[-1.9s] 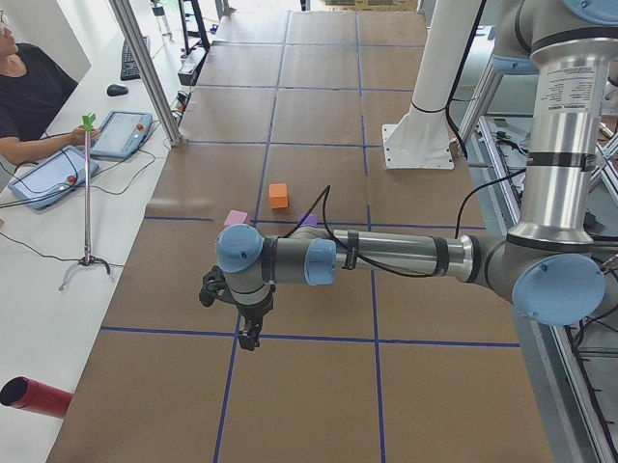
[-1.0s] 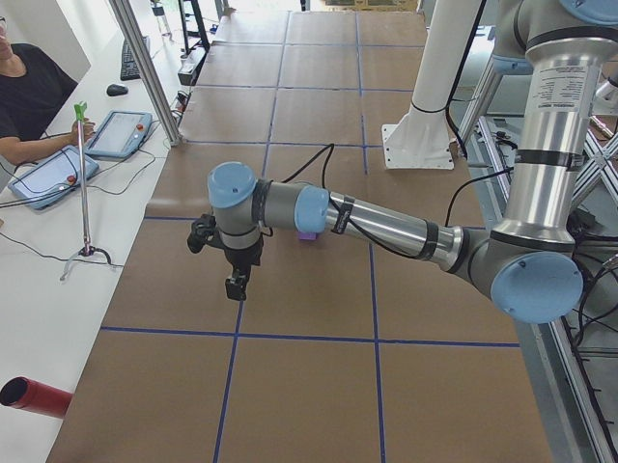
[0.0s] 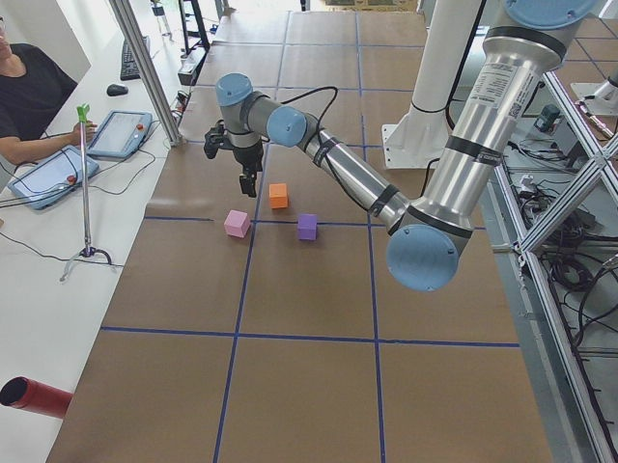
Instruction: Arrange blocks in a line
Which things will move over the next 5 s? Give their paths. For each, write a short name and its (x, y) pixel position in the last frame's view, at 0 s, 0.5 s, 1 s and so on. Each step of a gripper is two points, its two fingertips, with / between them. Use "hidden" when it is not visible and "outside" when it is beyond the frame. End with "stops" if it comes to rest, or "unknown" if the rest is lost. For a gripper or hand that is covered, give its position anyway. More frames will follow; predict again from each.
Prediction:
orange block: (278, 196) (278, 196) (278, 196) (278, 196) (279, 196) (279, 196) (278, 195) (276, 194) (272, 184) (267, 190) (263, 202)
black robot gripper: (249, 197)/(253, 192) (260, 197)/(263, 191) (271, 197)/(273, 191) (279, 197)/(281, 190) (276, 199)/(279, 191) (274, 200)/(277, 193) (273, 200)/(275, 193) (272, 199)/(274, 192) (267, 188)/(270, 182) (261, 194)/(264, 187) (255, 206)/(259, 199)

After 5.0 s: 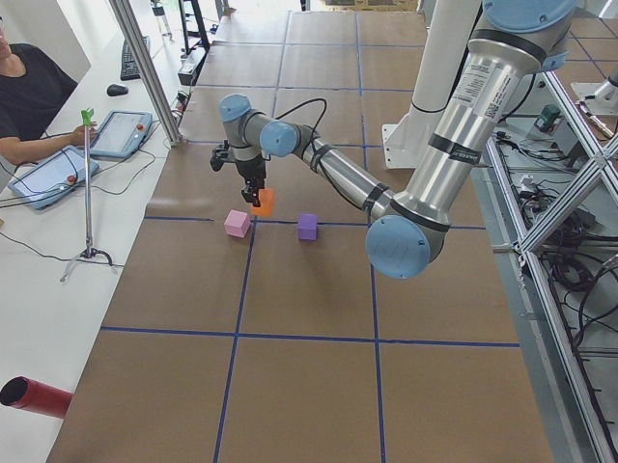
orange block: (263, 202) (266, 210) (269, 218) (269, 221) (270, 223) stops
black robot gripper: (255, 205)/(259, 198) (258, 214)/(262, 207) (261, 223)/(265, 215) (262, 226)/(266, 218) (263, 228)/(267, 220) (264, 231)/(267, 222) (262, 232)/(267, 222) (261, 234)/(266, 222) (255, 231)/(260, 219) (245, 235)/(250, 225) (233, 279)/(241, 270)

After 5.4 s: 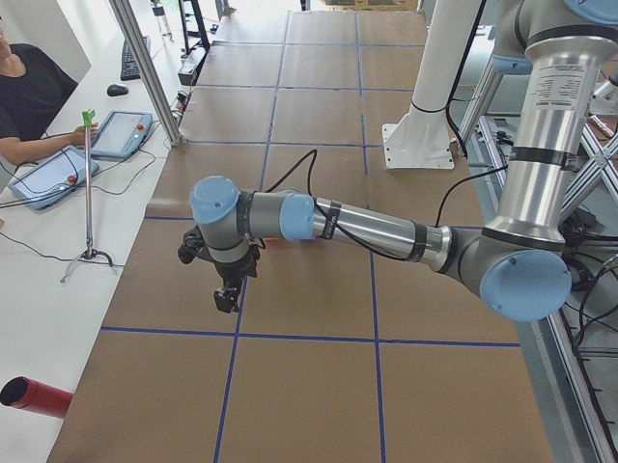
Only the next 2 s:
black robot gripper: (225, 312)/(234, 303) (244, 333)/(251, 323) (263, 355)/(268, 343) (271, 362)/(276, 349) (270, 354)/(275, 342)

